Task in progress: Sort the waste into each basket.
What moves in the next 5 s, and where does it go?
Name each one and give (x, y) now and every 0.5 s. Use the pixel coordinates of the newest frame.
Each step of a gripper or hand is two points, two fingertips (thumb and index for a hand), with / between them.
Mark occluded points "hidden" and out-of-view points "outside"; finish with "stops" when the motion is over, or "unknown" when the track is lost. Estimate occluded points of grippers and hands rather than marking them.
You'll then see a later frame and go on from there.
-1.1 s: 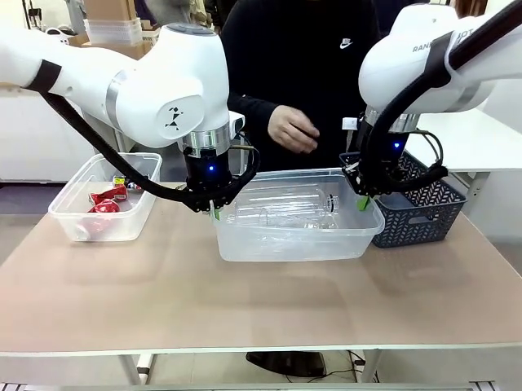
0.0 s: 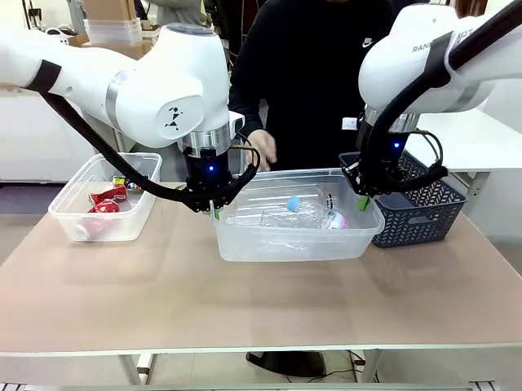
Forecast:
clear plastic bin: (297, 215) (297, 215) (295, 195) (296, 183) (295, 177) (294, 176) (288, 173) (282, 172) (287, 174) (283, 175) (278, 175)
large clear plastic bottle: (285, 204) (285, 204) (285, 186) (285, 175) (285, 169) (285, 168) (282, 165) (276, 165) (277, 166) (274, 167) (270, 168)
small bottle with blue cap: (316, 214) (316, 214) (315, 196) (315, 186) (313, 179) (312, 179) (308, 175) (302, 179) (302, 183) (298, 183) (293, 184)
hand on the left: (275, 160)/(268, 170) (272, 136)/(268, 145) (237, 152)/(236, 166) (236, 152)/(235, 170) (235, 152)/(235, 173) (235, 152)/(235, 172) (235, 146)/(233, 169) (232, 145)/(230, 169) (234, 148)/(231, 172) (231, 148)/(227, 171) (228, 148)/(222, 170)
hand on the right: outside (354, 110)/(354, 117) (342, 148)/(329, 171) (337, 143)/(331, 170) (334, 140)/(332, 170) (334, 139)/(333, 170) (331, 137)/(330, 166) (324, 137)/(322, 165) (326, 139)/(322, 165) (323, 139)/(319, 165) (320, 139)/(317, 165)
robot's left gripper: (216, 220)/(215, 220) (216, 220)/(215, 220) (221, 196)/(220, 197) (227, 185)/(226, 185) (227, 181)/(226, 182) (243, 173)/(211, 181) (237, 144)/(212, 153) (238, 157)/(204, 167) (244, 160)/(212, 171) (245, 159)/(213, 170) (204, 91)/(196, 128)
robot's right gripper: (363, 210)/(361, 210) (363, 210)/(361, 210) (359, 195)/(357, 195) (351, 176)/(349, 176) (352, 175)/(350, 175) (369, 163)/(340, 160) (375, 132)/(342, 126) (390, 173)/(352, 167) (395, 179)/(357, 172) (392, 178)/(355, 171) (416, 139)/(396, 91)

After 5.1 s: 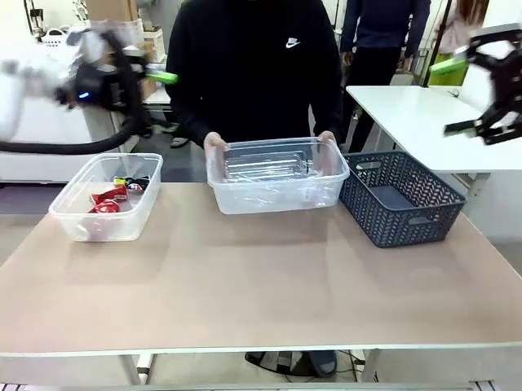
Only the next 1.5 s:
clear plastic bin: (277, 175) (246, 184) (215, 192) (197, 197)
large clear plastic bottle: (269, 168) (249, 176) (230, 185) (218, 190)
small bottle with blue cap: (292, 184) (253, 185) (215, 187) (192, 187)
hand on the left: (228, 148)/(221, 169) (220, 151)/(213, 168) (212, 153)/(205, 168) (207, 155)/(201, 167)
hand on the right: (319, 139)/(316, 165) (318, 141)/(314, 158) (316, 142)/(312, 151) (316, 143)/(311, 147)
robot's left gripper: (178, 85)/(179, 127) (126, 105)/(140, 151) (129, 95)/(146, 142) (129, 96)/(146, 142)
robot's right gripper: (436, 132)/(424, 77) (478, 129)/(480, 69) (469, 133)/(468, 73) (472, 132)/(471, 72)

